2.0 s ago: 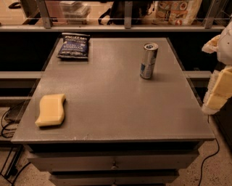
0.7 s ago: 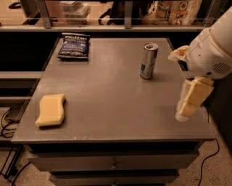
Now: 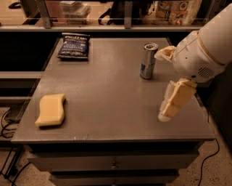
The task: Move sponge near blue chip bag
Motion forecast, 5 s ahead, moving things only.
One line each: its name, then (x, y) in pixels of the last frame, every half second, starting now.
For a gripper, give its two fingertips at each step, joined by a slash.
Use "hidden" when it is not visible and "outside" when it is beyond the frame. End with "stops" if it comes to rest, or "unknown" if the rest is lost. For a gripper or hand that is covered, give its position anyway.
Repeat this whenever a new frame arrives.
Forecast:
robot gripper: (162, 118)/(156, 56) (144, 121)/(138, 61) (123, 124)/(120, 68) (102, 126)/(104, 76) (98, 126)/(101, 76) (89, 125)/(94, 76) (79, 125)/(84, 77) (72, 125)/(77, 78) (65, 126)/(71, 80) (59, 128)/(66, 83) (53, 129)/(61, 86)

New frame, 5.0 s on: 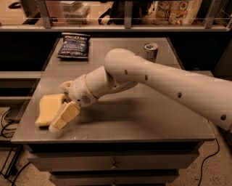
yellow sponge: (51, 110) (51, 108) (52, 106) (56, 100) (67, 87) (78, 74) (83, 72) (84, 72) (83, 68) (82, 62) (85, 58)
robot gripper: (53, 129)/(61, 86) (53, 124)/(60, 88) (53, 118)/(59, 89) (56, 110)/(62, 85) (67, 97)/(74, 74) (78, 84)/(85, 62) (81, 82)/(90, 60) (80, 81)/(91, 63) (78, 74)/(91, 61) (77, 69)/(91, 56) (79, 64)/(94, 52)

